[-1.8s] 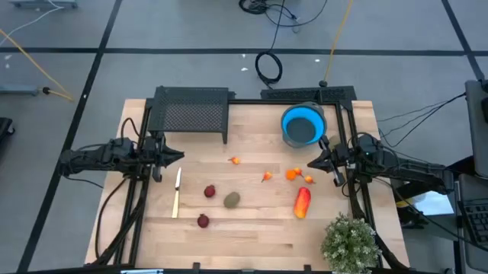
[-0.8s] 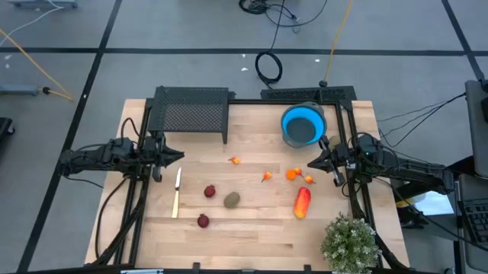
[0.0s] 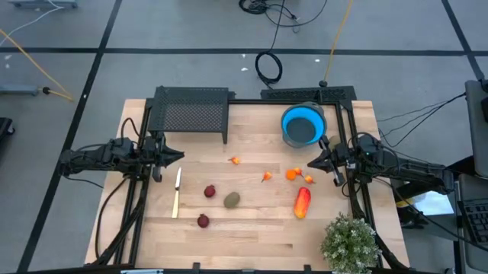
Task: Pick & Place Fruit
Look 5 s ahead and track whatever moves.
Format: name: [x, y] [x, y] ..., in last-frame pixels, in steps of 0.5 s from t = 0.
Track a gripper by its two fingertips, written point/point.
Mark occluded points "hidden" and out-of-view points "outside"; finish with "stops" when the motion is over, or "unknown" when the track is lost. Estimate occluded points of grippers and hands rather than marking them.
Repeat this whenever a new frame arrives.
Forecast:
robot's left gripper: [185, 155]/[185, 156] [185, 155]/[185, 156] [185, 154]/[184, 156] [184, 147]/[184, 148] [184, 147]/[184, 148] [184, 147]/[184, 148] [184, 147]/[184, 148] [183, 145]/[183, 146] [182, 143]/[182, 144] [180, 141]/[180, 142] [178, 139]/[178, 140]
robot's right gripper: [308, 164]/[308, 164] [306, 142]/[306, 142] [310, 133]/[310, 133] [312, 124]/[312, 124] [294, 120]/[294, 120] [307, 117]/[307, 117] [320, 117]/[323, 116] [318, 118]/[329, 115] [320, 126]/[332, 125] [316, 128]/[324, 128] [318, 126]/[319, 126]

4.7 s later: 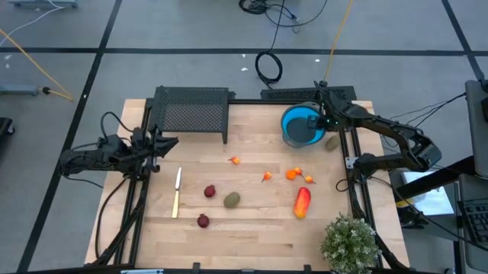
blue and gray colander: [303, 125] [300, 124] [293, 119] [286, 108] [279, 101] [271, 100] [273, 98] [262, 104] [261, 105] stops
robot's left gripper: [179, 140]/[179, 141] [177, 135]/[177, 136] [179, 127]/[179, 132] [196, 120]/[199, 128] [216, 110]/[222, 118] [236, 100]/[242, 108] [240, 97]/[247, 104] [241, 95]/[248, 102] [244, 103]/[244, 103] [244, 102]/[244, 102] [242, 99]/[242, 99]
robot's right gripper: [317, 127]/[322, 128] [318, 125]/[318, 125] [307, 115]/[307, 115] [305, 95]/[305, 95] [300, 89]/[300, 89] [291, 89]/[291, 89] [295, 87]/[295, 87] [283, 93]/[284, 93] [282, 95]/[282, 95] [278, 98]/[282, 95] [278, 102]/[286, 95]

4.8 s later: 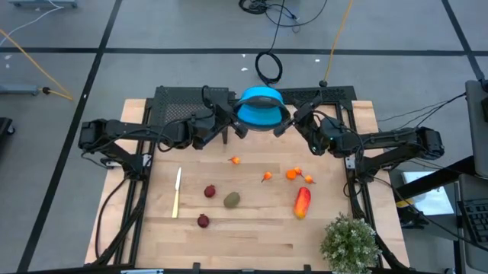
blue and gray colander: [261, 108] [254, 102] [247, 95] [235, 97] [221, 100] [207, 101] [192, 100] [181, 97] [184, 86] [185, 83] [189, 83]
robot's left gripper: [244, 102]/[244, 102] [234, 91]/[234, 91] [228, 82]/[228, 82] [217, 91]/[217, 91] [204, 96]/[204, 96] [186, 103]/[186, 103] [170, 101]/[170, 101] [165, 98]/[165, 98] [166, 91]/[166, 91] [167, 86]/[167, 86] [166, 91]/[166, 91]
robot's right gripper: [278, 99]/[286, 94] [279, 105]/[289, 97] [287, 100]/[298, 93] [295, 97]/[306, 91] [295, 99]/[306, 93] stops

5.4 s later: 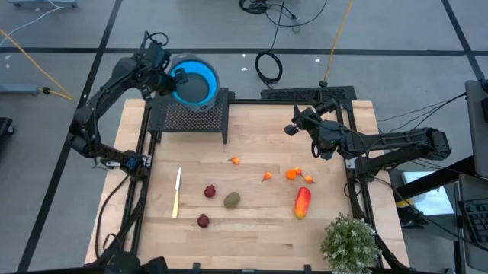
blue and gray colander: [194, 83] [203, 82] [201, 82] [185, 88] [172, 95] [169, 97] [169, 99] [169, 100] [169, 100] stops
robot's left gripper: [176, 90]/[176, 90] [187, 87]/[187, 87] [190, 99]/[190, 99] [176, 108]/[176, 108] [163, 113]/[163, 113] [160, 116]/[160, 116] [162, 117]/[162, 117] [163, 119]/[163, 119] [163, 120]/[163, 120] stops

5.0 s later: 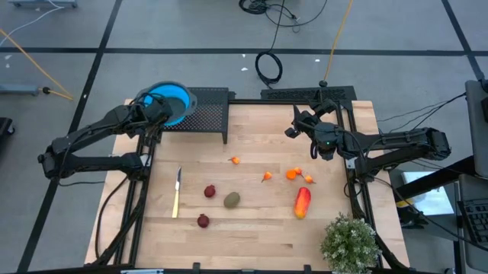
robot's left gripper: [162, 123]/[164, 117] [163, 129]/[169, 118] [163, 127]/[169, 113] [165, 123]/[171, 110] [170, 130]/[178, 118] [181, 136]/[189, 126] [197, 141]/[207, 140] [205, 152]/[217, 158] [209, 150]/[221, 159] [223, 150]/[230, 164] [228, 153]/[231, 169]
robot's right gripper: [295, 105]/[304, 98] [295, 105]/[304, 98] [295, 105]/[304, 98] [295, 105]/[304, 98] [295, 105]/[304, 98] [295, 105]/[303, 98] [295, 105]/[303, 98] [294, 107]/[302, 100] [287, 118]/[294, 111] [278, 138]/[282, 131] [277, 154]/[281, 147]

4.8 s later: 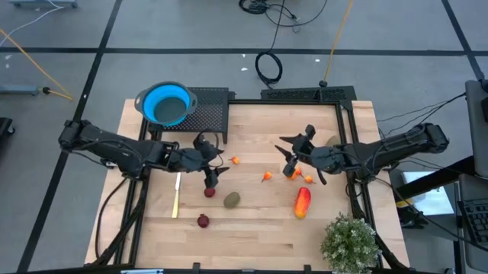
robot's left gripper: [225, 152]/[230, 168] [229, 152]/[233, 167] [228, 152]/[232, 168] [229, 157]/[230, 162] [231, 164]/[231, 165] [223, 159]/[223, 159] [206, 154]/[206, 154] [197, 155]/[197, 155] [187, 154]/[187, 154] stops
robot's right gripper: [276, 146]/[280, 139] [284, 161]/[288, 154] [290, 175]/[293, 169] [292, 182]/[294, 176] [289, 179]/[290, 176] [290, 183]/[290, 183] [305, 190]/[305, 190] [313, 191]/[313, 191] [307, 195]/[315, 192] [303, 197]/[315, 194] [301, 199]/[313, 195]

